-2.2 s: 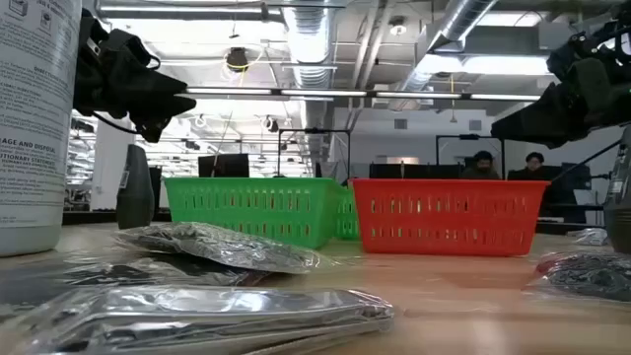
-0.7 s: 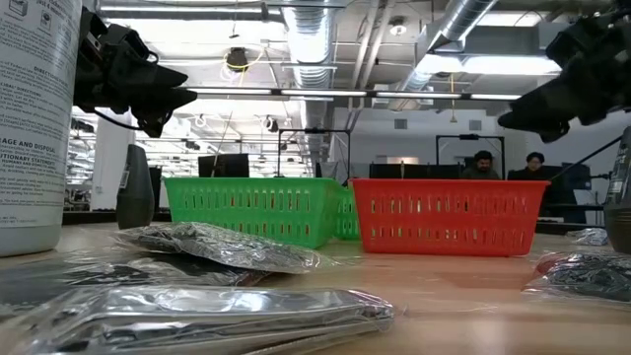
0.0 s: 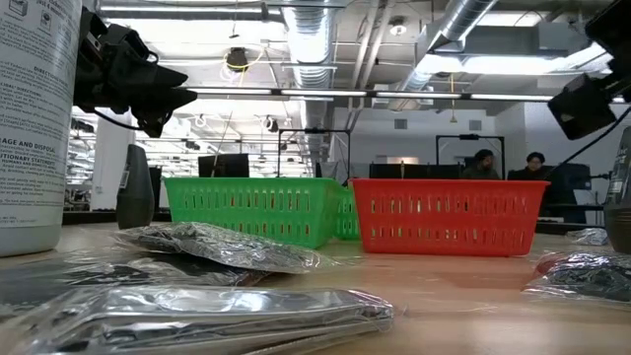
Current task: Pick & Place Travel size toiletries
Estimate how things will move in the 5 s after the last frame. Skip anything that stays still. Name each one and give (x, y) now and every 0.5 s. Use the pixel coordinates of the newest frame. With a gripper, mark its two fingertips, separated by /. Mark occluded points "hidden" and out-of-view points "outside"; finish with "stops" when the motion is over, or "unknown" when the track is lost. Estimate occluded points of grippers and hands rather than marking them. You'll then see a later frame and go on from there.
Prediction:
dark gray toiletry bottle: (627, 189) (627, 189) (627, 189) (627, 189) (627, 189) (626, 189) (624, 186) (576, 162) (517, 132) (458, 103) (419, 115)
robot's right gripper: (627, 70)/(563, 108) outside/(589, 135) outside/(591, 156) outside/(594, 188) outside/(595, 217) outside/(591, 239) outside/(595, 240) (602, 202)/(561, 206) (533, 119)/(504, 132) (449, 142)/(433, 150) (403, 164)/(393, 169)

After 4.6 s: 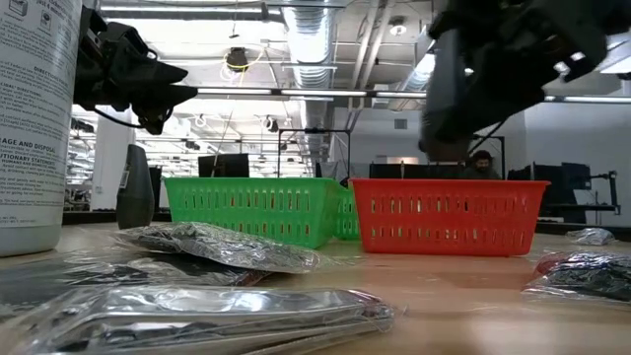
dark gray toiletry bottle: (447, 97) (415, 120) (401, 146) (404, 180) (419, 186) stops
robot's left gripper: (197, 90)/(188, 75) (197, 87)/(188, 73) (197, 87)/(188, 73) (197, 87)/(188, 73) (197, 87)/(188, 73) (197, 87)/(188, 73) (202, 98)/(197, 90) (197, 112)/(193, 104) (184, 142)/(180, 135) (177, 169)/(173, 163) (167, 188)/(162, 183)
robot's right gripper: (432, 146)/(418, 153) (399, 165)/(390, 170) (386, 188)/(381, 190) (386, 192)/(381, 193) (387, 179)/(381, 181) (384, 97)/(378, 111) (396, 89)/(388, 104) (397, 90)/(388, 104) (403, 99)/(393, 111) (406, 102)/(396, 114) (409, 106)/(398, 117)

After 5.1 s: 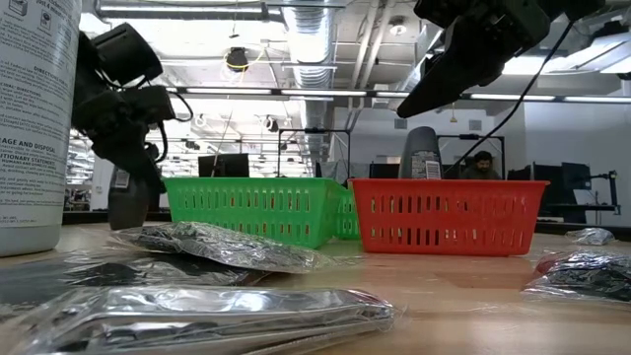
dark gray toiletry bottle: (128, 189) (128, 189) (127, 189) (128, 189) (128, 189) (122, 187) (123, 186) (144, 165) (171, 124) (212, 94) (252, 63)
robot's left gripper: (166, 192)/(160, 187) (164, 198)/(159, 193) (157, 204)/(151, 199) (158, 204)/(153, 200) (159, 203)/(155, 200) (167, 189)/(165, 186) (173, 185)/(170, 183) (192, 161)/(190, 158) (217, 119)/(215, 115) (246, 79)/(244, 74) (299, 44)/(299, 38)
robot's right gripper: (409, 106)/(398, 117) (409, 107)/(398, 117) (410, 107)/(399, 118) (409, 107)/(398, 117) (409, 107)/(398, 117) (409, 107)/(398, 117) (409, 107)/(398, 117) (409, 107)/(398, 117) (408, 107)/(397, 117) (379, 89)/(376, 103) (350, 43)/(350, 61)

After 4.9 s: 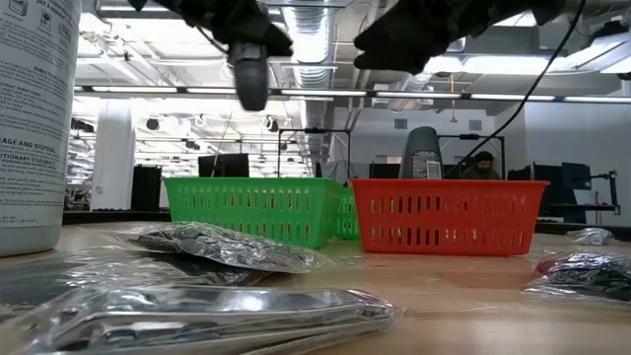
dark gray toiletry bottle: (249, 66) (266, 46) (277, 32) (279, 27) (280, 25) (279, 24) (280, 24) (281, 24) (281, 26) (293, 38) (333, 70)
robot's left gripper: (295, 50)/(295, 44) (312, 14)/(312, 7) (314, 7)/outside outside outside outside outside outside (315, 1)/outside outside outside
robot's right gripper: (352, 48)/(352, 65) (334, 34)/(338, 52) (311, 27)/(316, 47) (307, 9)/(311, 31) (307, 6)/(310, 29) (279, 21)/(284, 43) (244, 28)/(251, 49) (243, 34)/(248, 47) (244, 36)/(249, 49) (266, 51)/(268, 63) (317, 106)/(314, 118)

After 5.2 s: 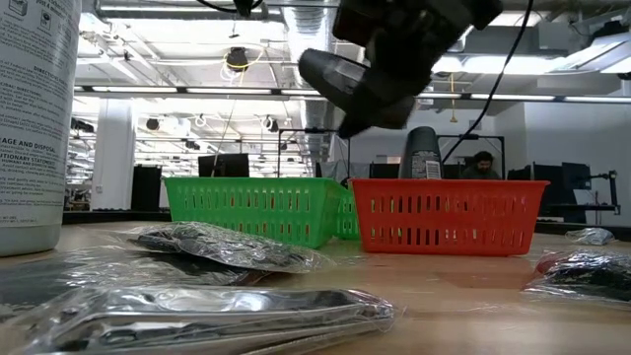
dark gray toiletry bottle: (420, 188) (439, 204) (458, 220) (461, 222) (461, 222) (461, 222) (466, 223) stops
dark gray toiletry bottle: (354, 87) (389, 104) (425, 120) (445, 143) (457, 163) (471, 199) (477, 209) stops
red plastic basket: (449, 216) (460, 216) (471, 217) (473, 217) (473, 217) (473, 217) (478, 217) stops
robot's right gripper: (349, 125)/(342, 138) (428, 153)/(413, 166) (431, 167)/(420, 175) (457, 191)/(446, 194) (468, 208)/(458, 209) (468, 209)/(458, 209) (471, 186)/(458, 188) (499, 175)/(490, 176) (502, 146)/(498, 146) (505, 173)/(509, 174) (504, 187)/(513, 188)

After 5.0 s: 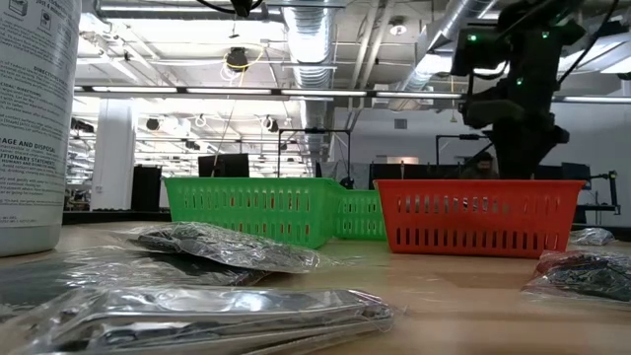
robot's right gripper: (504, 187)/(513, 188) (498, 192)/(507, 194) (508, 218)/(519, 220) (506, 208)/(509, 212) (512, 198)/(509, 201) (482, 161)/(473, 162) (518, 173)/(501, 171) (525, 201)/(507, 198) (527, 233)/(508, 230) (516, 237)/(497, 234) (519, 243)/(502, 240)

